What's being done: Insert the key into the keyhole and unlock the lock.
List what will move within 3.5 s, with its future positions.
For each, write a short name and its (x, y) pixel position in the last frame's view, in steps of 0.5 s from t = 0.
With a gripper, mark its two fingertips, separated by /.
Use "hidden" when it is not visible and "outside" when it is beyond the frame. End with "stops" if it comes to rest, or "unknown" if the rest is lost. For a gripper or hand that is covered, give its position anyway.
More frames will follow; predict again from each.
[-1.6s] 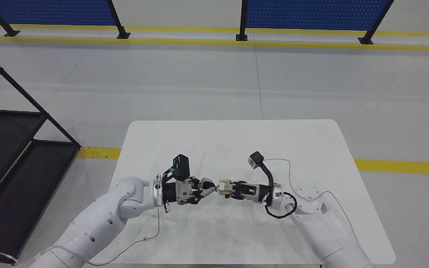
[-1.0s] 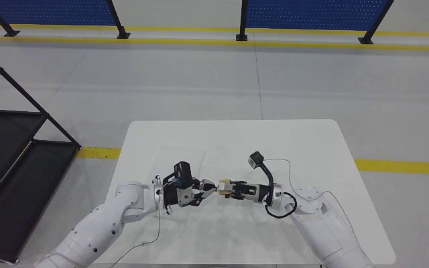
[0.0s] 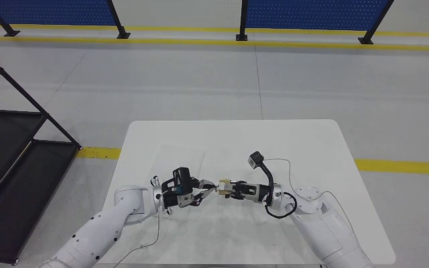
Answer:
brass padlock: (229, 188) (229, 188) (229, 188) (233, 184) (241, 179) (243, 178) (235, 176) (233, 175)
small silver key: (217, 188) (217, 188) (217, 188) hidden hidden (237, 182) (228, 178) (225, 179)
robot's left gripper: (216, 186)/(216, 186) (206, 174)/(213, 195) (169, 162)/(188, 201) stops
robot's right gripper: (218, 187)/(218, 187) (218, 187)/(218, 187) (218, 187)/(218, 187) (231, 170)/(231, 171) (238, 177)/(239, 177) (239, 178)/(239, 179) (229, 169)/(249, 180) (230, 155)/(260, 163)

